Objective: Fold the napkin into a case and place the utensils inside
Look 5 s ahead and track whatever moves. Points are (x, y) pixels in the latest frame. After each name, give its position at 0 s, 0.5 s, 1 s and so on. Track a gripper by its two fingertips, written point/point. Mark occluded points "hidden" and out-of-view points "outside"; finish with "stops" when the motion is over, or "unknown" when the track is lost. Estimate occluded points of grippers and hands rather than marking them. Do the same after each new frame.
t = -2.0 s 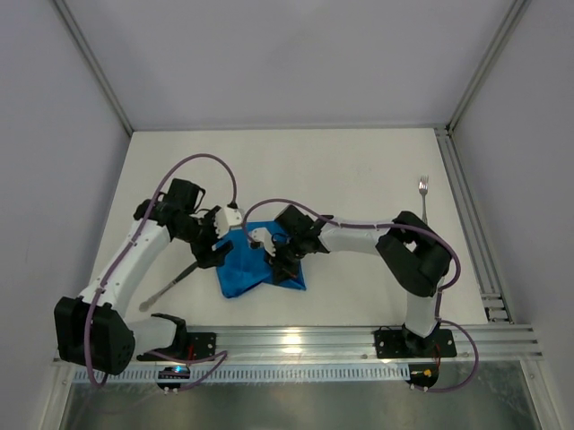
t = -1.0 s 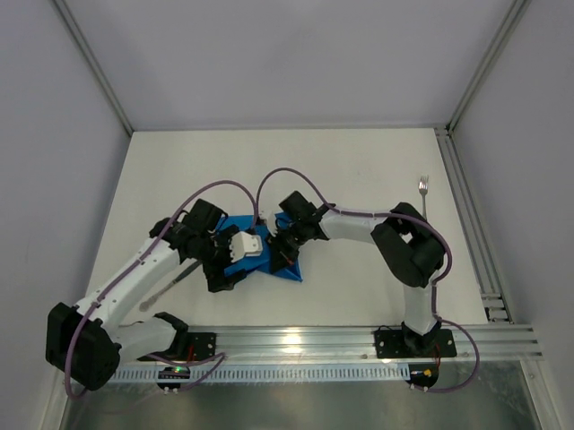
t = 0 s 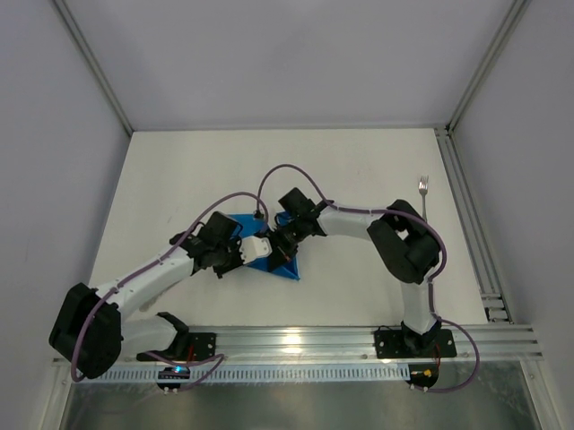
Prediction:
blue cloth napkin: (258, 245) (256, 246) (254, 248) (251, 248) (251, 254) (258, 268) (253, 259) (255, 256) (254, 256) stops
robot's left gripper: (234, 266)/(234, 266) (226, 273)/(226, 274) (227, 271)/(227, 271) (227, 273)/(227, 273) (228, 276)/(228, 276) (228, 285)/(228, 286) (226, 279)/(226, 279) (225, 277)/(225, 278) (225, 276)/(225, 276) (224, 276)/(224, 276) (222, 262)/(225, 269)
robot's right gripper: (269, 270)/(270, 269) (286, 283)/(292, 266) (282, 292)/(289, 264) (281, 280)/(285, 265) (283, 281)/(284, 281) (289, 296)/(289, 296) (287, 293)/(290, 280) (290, 297)/(292, 270) (281, 293)/(285, 268) (279, 278)/(279, 278) (278, 275)/(278, 275)

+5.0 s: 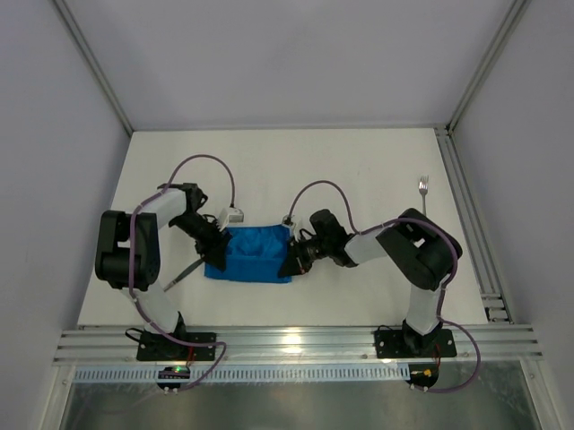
blue cloth napkin: (250, 254) (253, 254) (256, 252) (258, 248) stops
robot's left gripper: (222, 262)/(225, 269) (224, 259)/(224, 259) (229, 257)/(230, 257) (230, 256)/(231, 256) (230, 254)/(230, 254) (231, 251)/(231, 251) (229, 246)/(229, 246) (228, 246)/(229, 246) (228, 250)/(228, 250) (228, 257)/(228, 257) (228, 257)/(229, 258)
robot's right gripper: (278, 275)/(278, 275) (280, 274)/(280, 274) (286, 278)/(286, 278) (287, 271)/(294, 268) (299, 231)/(299, 231) (290, 237)/(290, 237) (289, 236)/(289, 236) (280, 230)/(280, 230) (276, 228)/(276, 228) (278, 231)/(278, 231) (280, 227)/(280, 227)

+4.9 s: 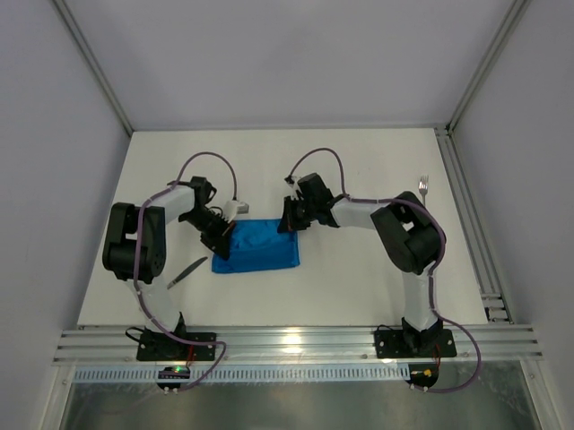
robot's left gripper: (228, 258)/(228, 258) (229, 256)/(230, 257) (225, 247)/(233, 254) (229, 238)/(230, 239) (228, 257)/(230, 260) (229, 257)/(232, 261) (232, 261)/(234, 266) (233, 261)/(236, 265) (238, 254)/(243, 263) (225, 232)/(233, 238) (219, 224)/(234, 232)
robot's right gripper: (279, 231)/(279, 231) (271, 232)/(271, 232) (281, 258)/(281, 258) (281, 258)/(281, 258) (277, 252)/(277, 252) (275, 231)/(275, 231) (274, 227)/(274, 227) (275, 221)/(275, 221) (285, 252)/(285, 252) stops

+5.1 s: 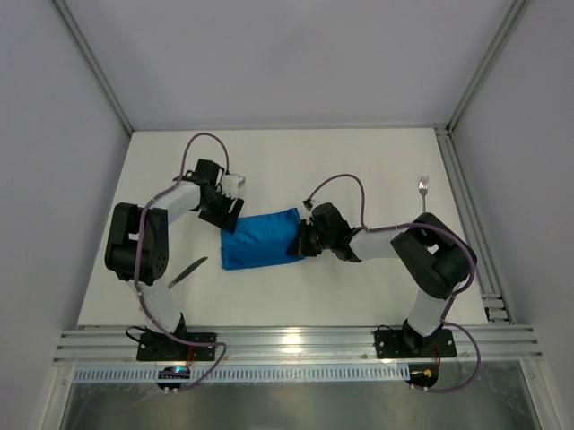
blue cloth napkin: (261, 240) (262, 242) (261, 244) (258, 250) (257, 257) (263, 254) (263, 255) (264, 259) (265, 263) stops
robot's left gripper: (219, 224)/(234, 232) (232, 228)/(238, 231) (239, 238)/(239, 238) (244, 255)/(244, 256) (244, 271)/(244, 273) (244, 265)/(244, 267) (243, 264)/(243, 266) (243, 264)/(243, 265) (241, 260)/(243, 266) (242, 265)/(242, 266) (243, 266)/(243, 266)
robot's right gripper: (288, 252)/(288, 252) (287, 252)/(287, 252) (287, 252)/(287, 252) (285, 252)/(285, 252) (284, 250)/(284, 250) (295, 240)/(302, 240) (278, 203)/(291, 203) (289, 231)/(289, 231) (299, 238)/(299, 238) (300, 249)/(306, 248) (305, 259)/(314, 258)

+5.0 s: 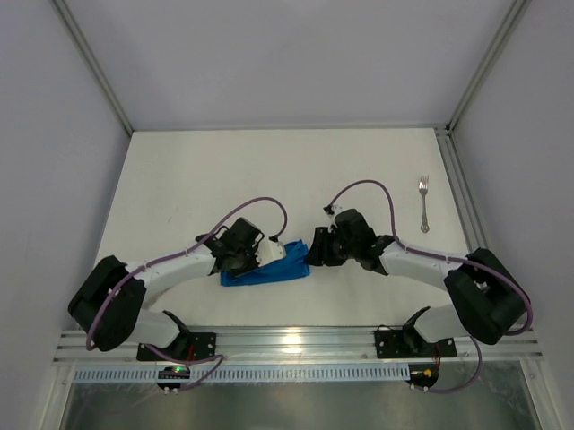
blue cloth napkin: (265, 265) (266, 266) (265, 257) (264, 254) (264, 254) (265, 253) (266, 253) (266, 254) stops
robot's left gripper: (243, 266)/(243, 266) (243, 268)/(243, 268) (244, 265)/(244, 266) (241, 268)/(241, 269) (240, 269)/(240, 269) (241, 267)/(241, 267) (242, 266)/(242, 266) (242, 262)/(242, 264) (240, 260)/(244, 272) (256, 250)/(261, 264) (259, 257)/(260, 259)
robot's right gripper: (304, 261)/(314, 261) (305, 271)/(307, 271) (301, 261)/(301, 261) (298, 247)/(298, 247) (297, 241)/(302, 242) (290, 202)/(303, 201) (277, 217)/(287, 215) (293, 227)/(293, 227) (300, 236)/(300, 236) stops

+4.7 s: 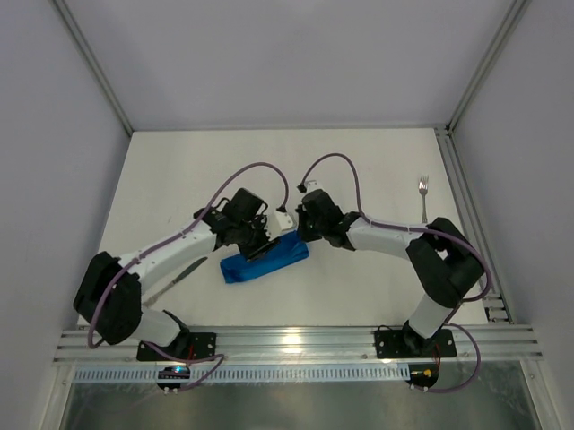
robot's left gripper: (260, 247)/(264, 257) (257, 261)/(258, 263) (257, 261)/(258, 263) (257, 261)/(259, 264) (259, 260)/(260, 263) (247, 250)/(252, 261) (237, 253)/(240, 273) (239, 259)/(239, 278) (242, 265)/(243, 273) (245, 264)/(245, 265) (246, 258)/(247, 259)
robot's right gripper: (298, 233)/(298, 233) (298, 242)/(298, 242) (303, 246)/(305, 245) (295, 236)/(301, 235) (306, 252)/(306, 252) (306, 252)/(306, 252) (306, 251)/(306, 251) (306, 251)/(306, 251) (306, 250)/(306, 250) (307, 249)/(309, 249) (303, 237)/(312, 230)

